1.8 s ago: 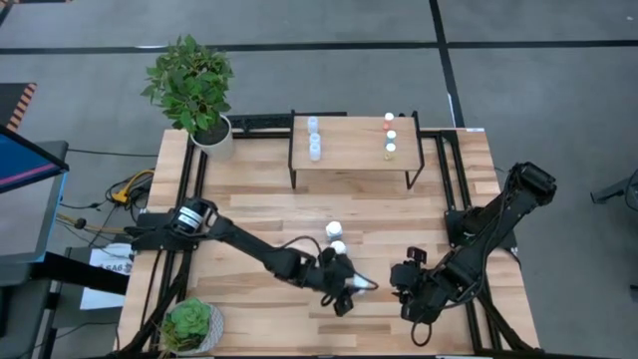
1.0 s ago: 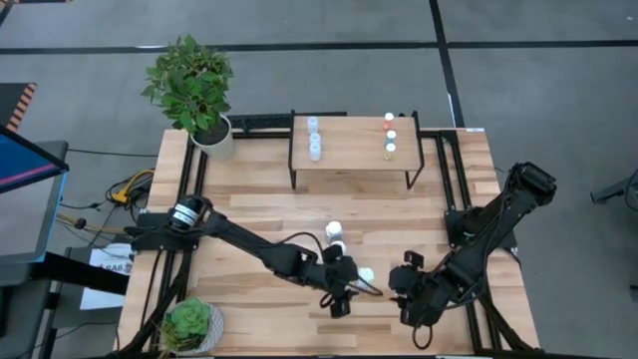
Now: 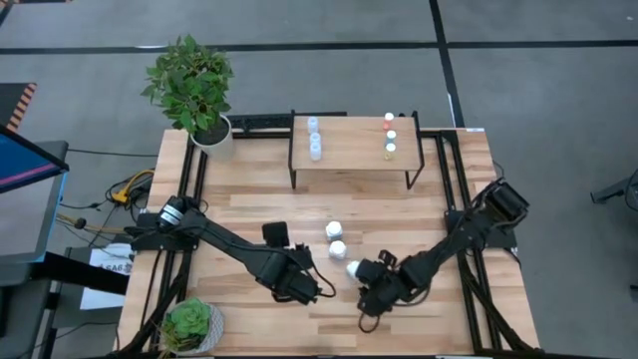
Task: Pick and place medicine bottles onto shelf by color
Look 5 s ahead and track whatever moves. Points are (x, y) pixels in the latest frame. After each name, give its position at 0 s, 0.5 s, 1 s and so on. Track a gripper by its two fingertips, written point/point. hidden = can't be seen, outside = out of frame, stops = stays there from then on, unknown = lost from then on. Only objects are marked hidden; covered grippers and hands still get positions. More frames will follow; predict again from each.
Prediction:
white medicine bottle with blue label: (355, 270) (350, 261) (350, 260) (350, 258) (349, 257) hidden hidden hidden (344, 291) stops
robot's left gripper: (283, 245)/(285, 259) (272, 223)/(273, 237) (268, 216)/(272, 229) (280, 217)/(281, 231) (279, 222)/(281, 235) (279, 219)/(281, 232) (279, 219)/(281, 233) (280, 219)/(282, 233) (280, 219)/(282, 233) (286, 236)/(288, 249) (314, 270)/(317, 284)
robot's right gripper: (358, 289)/(363, 277) (356, 267)/(363, 255) (358, 253)/(365, 241) (367, 268)/(371, 255) (359, 278)/(358, 263) (350, 261)/(352, 245) (347, 263)/(350, 245) (346, 262)/(348, 244) (347, 264)/(350, 246) (361, 282)/(359, 264) (380, 291)/(376, 272)

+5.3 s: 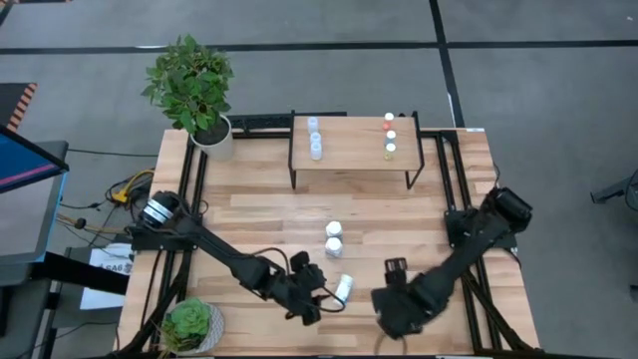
robot's left gripper: (327, 280)/(330, 294) (337, 284)/(342, 298) (332, 286)/(337, 299) (323, 286)/(329, 298) (321, 288)/(326, 302) (321, 290)/(325, 304) (321, 290)/(325, 304) (321, 296)/(324, 309) (325, 294)/(328, 308) (327, 291)/(329, 306) (331, 287)/(333, 301)
robot's right gripper: (391, 302)/(388, 283) (411, 328)/(408, 306) (412, 329)/(408, 308) (404, 328)/(401, 306) (378, 300)/(382, 281) (367, 293)/(367, 274) (398, 286)/(401, 269) (397, 298)/(398, 280) (366, 292)/(367, 273) (360, 294)/(361, 282) (358, 287)/(359, 285)

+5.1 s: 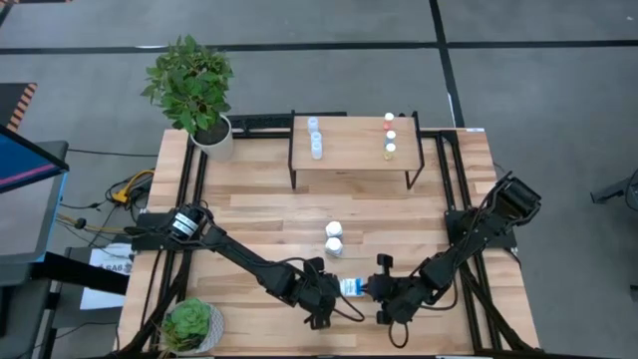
robot's left gripper: (332, 288)/(334, 302) (336, 293)/(337, 307) (331, 289)/(332, 303) (336, 290)/(337, 304) (344, 292)/(344, 306) (357, 287)/(357, 302) (343, 283)/(343, 298) (308, 278)/(306, 292) (293, 266)/(288, 280) (272, 254)/(266, 267) (264, 243)/(257, 256)
robot's right gripper: (359, 288)/(359, 286) (358, 285)/(358, 285) (358, 284)/(358, 284) (359, 287)/(359, 286) (362, 288)/(362, 288) (365, 291)/(365, 291) (371, 292)/(371, 292) (386, 307)/(385, 301) (387, 309)/(385, 295) (388, 317)/(388, 307) (390, 326)/(388, 319)

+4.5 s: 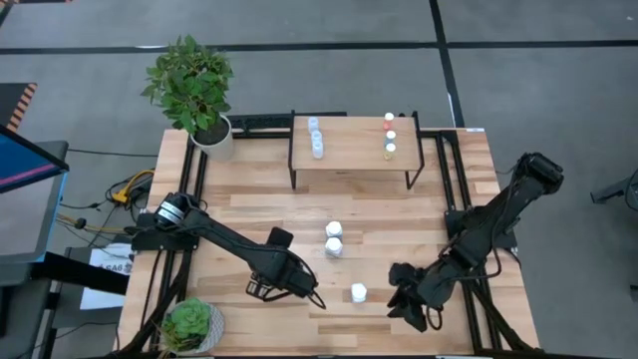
robot's left gripper: (272, 254)/(266, 267) (264, 243)/(257, 256) (264, 235)/(261, 250) (268, 233)/(265, 248) (276, 249)/(272, 263) stops
robot's right gripper: (388, 317)/(388, 307) (390, 326)/(388, 319) (386, 292)/(388, 287) (379, 313)/(383, 307) (374, 307)/(377, 299) (372, 291)/(375, 281) (370, 301)/(373, 282) (368, 297)/(371, 278) (365, 293)/(367, 275) (359, 300)/(359, 282) (360, 299)/(360, 281)

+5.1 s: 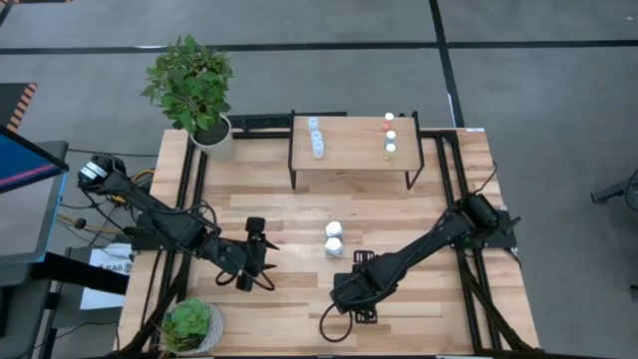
robot's right gripper: (359, 299)/(359, 281) (359, 299)/(358, 281) (359, 297)/(358, 280) (358, 291)/(358, 280) (352, 255)/(352, 242) (338, 179)/(342, 169) (355, 122)/(364, 118) (342, 118)/(350, 114) (346, 121)/(355, 118) (345, 119)/(354, 117) (348, 129)/(357, 125)

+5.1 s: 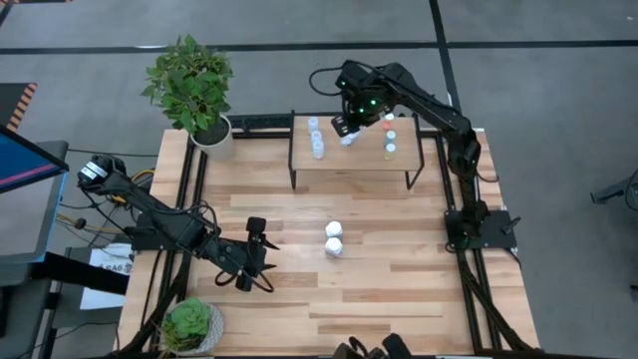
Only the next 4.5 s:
robot's right gripper: (348, 130)/(357, 126) (345, 135)/(353, 129) (345, 138)/(356, 131) (347, 134)/(358, 126) (353, 137)/(363, 128) (358, 151)/(361, 149) (348, 144)/(350, 143) (345, 137)/(346, 136) (343, 130)/(344, 130) (349, 135)/(349, 135)

